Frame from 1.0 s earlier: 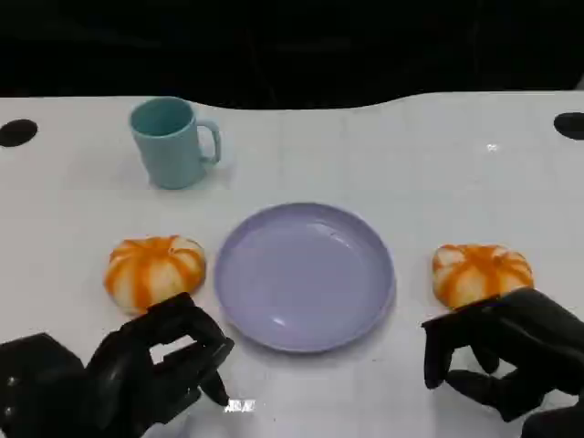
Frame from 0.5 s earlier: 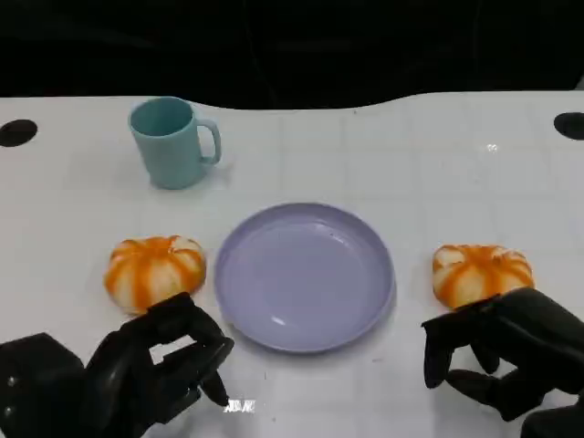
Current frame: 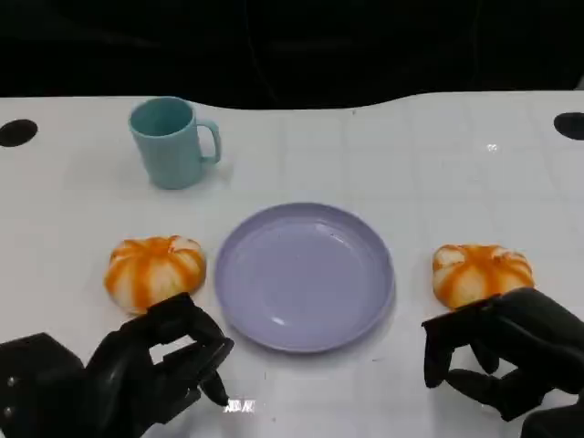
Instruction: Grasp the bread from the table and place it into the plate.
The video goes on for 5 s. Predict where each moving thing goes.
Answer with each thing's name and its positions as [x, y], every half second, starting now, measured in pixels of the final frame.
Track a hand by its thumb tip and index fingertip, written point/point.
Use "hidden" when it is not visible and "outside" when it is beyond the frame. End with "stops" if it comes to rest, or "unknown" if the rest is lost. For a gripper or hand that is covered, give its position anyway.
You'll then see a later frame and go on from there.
orange-striped bread bun: [483, 284] [483, 284] [483, 284] [483, 284] [483, 284] [483, 284] [483, 284] [483, 279] [493, 265] [484, 246] [447, 225]
right robot hand: [448, 376]/[432, 385] [450, 364]/[428, 367] [456, 340]/[417, 297] [471, 334]/[424, 272] [489, 333]/[434, 259] [506, 332]/[444, 246] [497, 316]/[436, 247] [482, 298]/[438, 250] [490, 282]/[452, 242] [478, 268]/[444, 224] [437, 255]/[411, 211]

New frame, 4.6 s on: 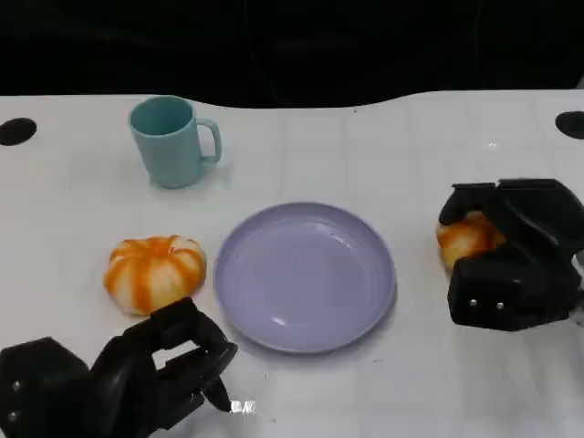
orange-striped bread bun: [483, 242] [438, 221] [391, 207] [352, 235] [325, 260] [297, 270] [276, 276] stops
right robot hand: [475, 266]/[443, 221] [428, 253]/[403, 209] [380, 247]/[360, 204] [346, 273]/[321, 234] [326, 295]/[290, 253] [312, 293]/[268, 235] [312, 279]/[269, 209] [343, 291]/[296, 218] [396, 321]/[344, 248] [421, 337]/[382, 293] [447, 353]/[419, 339]

